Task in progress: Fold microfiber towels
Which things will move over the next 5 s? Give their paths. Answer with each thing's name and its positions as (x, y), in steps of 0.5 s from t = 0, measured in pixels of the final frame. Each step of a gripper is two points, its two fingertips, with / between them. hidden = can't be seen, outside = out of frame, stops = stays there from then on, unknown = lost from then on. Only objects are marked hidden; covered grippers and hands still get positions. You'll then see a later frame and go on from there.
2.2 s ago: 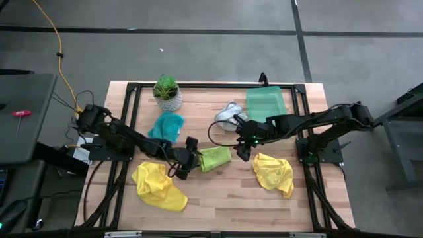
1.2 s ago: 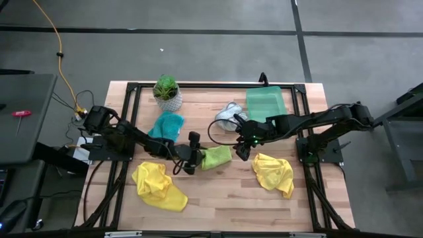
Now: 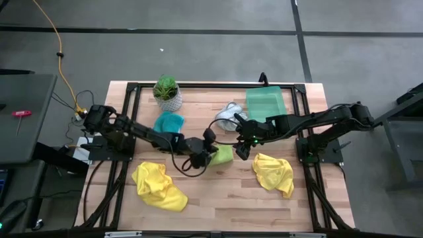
green microfiber towel: (217, 155) (215, 148) stops
robot's left gripper: (218, 149)/(218, 149) (215, 133)/(215, 133) (212, 136)/(212, 136) (213, 149)/(213, 149) (213, 153)/(212, 157) (207, 159)/(206, 168) (200, 160)/(201, 168) (203, 155)/(203, 163) (206, 146)/(205, 154) (203, 147)/(202, 155) (202, 146)/(202, 154)

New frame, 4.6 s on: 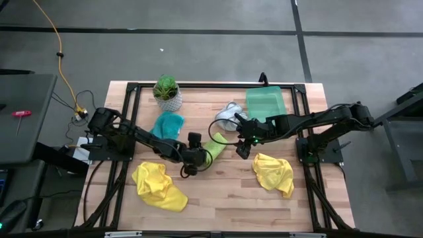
robot's left gripper: (203, 148)/(202, 156) (202, 145)/(201, 152) (206, 143)/(206, 143) (218, 151)/(218, 151) (217, 158)/(217, 158) (231, 145)/(231, 145) (238, 140)/(238, 145) (233, 120)/(233, 129) (206, 128)/(206, 136) (201, 149)/(201, 156) (208, 144)/(208, 151)

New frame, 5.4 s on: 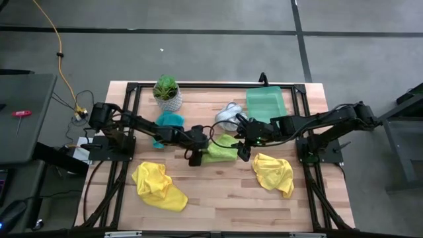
green microfiber towel: (220, 149) (220, 149) (222, 150) (225, 153) (224, 153) (223, 153) (219, 154) (207, 155) (207, 153) (209, 153) (210, 152)
robot's left gripper: (208, 146)/(207, 152) (210, 146)/(210, 146) (231, 144)/(231, 144) (242, 155)/(242, 158) (225, 146)/(223, 153) (210, 151)/(210, 155) (200, 158)/(200, 158) (190, 153)/(190, 153) stops
robot's right gripper: (231, 145)/(234, 138) (231, 145)/(234, 138) (231, 141)/(234, 134) (233, 140)/(236, 133) (234, 139)/(236, 132) (234, 137)/(237, 129) (230, 135)/(235, 130) (218, 152)/(223, 146) (213, 149)/(215, 144) (220, 147)/(220, 146) (236, 144)/(236, 144)

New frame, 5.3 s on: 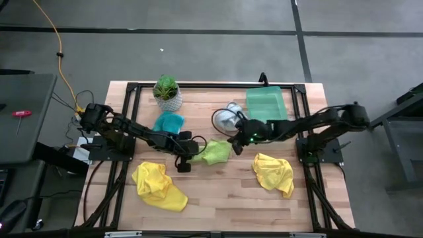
green microfiber towel: (211, 152) (211, 152) (229, 150) (229, 150) (226, 149) (224, 148) (222, 147) (221, 147) (221, 148) (218, 150) (216, 151)
robot's left gripper: (194, 155)/(194, 155) (194, 155)/(194, 155) (193, 155)/(193, 155) (210, 155)/(210, 155) (212, 155)/(212, 155) (201, 158)/(201, 158) (190, 158)/(190, 158) (194, 156)/(194, 156) (194, 157)/(194, 157) (194, 156)/(194, 156) (191, 155)/(191, 155)
robot's right gripper: (227, 142)/(227, 142) (212, 150)/(212, 150) (233, 147)/(233, 147) (231, 149)/(231, 149) (231, 149)/(231, 149) (243, 150)/(243, 150) (247, 143)/(247, 143) (235, 135)/(235, 134) (233, 138)/(232, 129) (235, 140)/(233, 135) (237, 144)/(237, 144)

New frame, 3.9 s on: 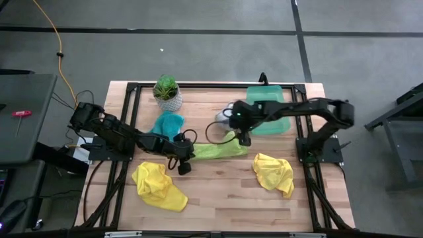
green microfiber towel: (221, 147) (219, 149) (216, 151) (215, 155) (214, 160) (212, 162) (212, 161) (213, 157) (213, 154) (213, 152) (212, 146)
robot's left gripper: (194, 157)/(194, 157) (194, 156)/(194, 156) (192, 155)/(192, 155) (190, 155)/(190, 155) (189, 155)/(189, 155) (188, 155)/(188, 155) (189, 149)/(189, 149) (192, 131)/(192, 132) (198, 143)/(199, 150) (197, 146)/(198, 148) (194, 141)/(194, 141)
robot's right gripper: (234, 138)/(233, 129) (234, 141)/(231, 134) (236, 141)/(236, 141) (241, 162)/(241, 162) (240, 175)/(240, 175) (238, 183)/(238, 183) (244, 162)/(244, 162) (244, 145)/(244, 145) stops

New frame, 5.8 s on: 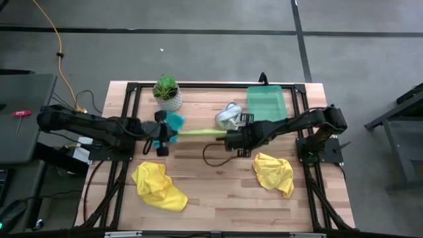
green microfiber towel: (204, 134) (209, 156) (209, 171) (207, 170) (206, 163) (207, 151) (202, 122) (207, 142) (208, 161) (208, 169) (207, 166)
robot's left gripper: (178, 135)/(178, 135) (181, 165)/(181, 165) (178, 184)/(178, 184) (181, 179)/(181, 179) (184, 169)/(184, 169) (185, 146)/(185, 146) (178, 118)/(178, 118) (180, 137)/(181, 137) (183, 175)/(183, 175) (180, 183)/(180, 183) (182, 169)/(182, 169)
robot's right gripper: (240, 132)/(240, 132) (238, 159)/(238, 159) (241, 185)/(241, 185) (238, 176)/(238, 176) (240, 163)/(240, 163) (242, 149)/(242, 149) (243, 130)/(243, 130) (239, 146)/(239, 146) (238, 171)/(238, 171) (243, 184)/(243, 184) (241, 176)/(241, 176)

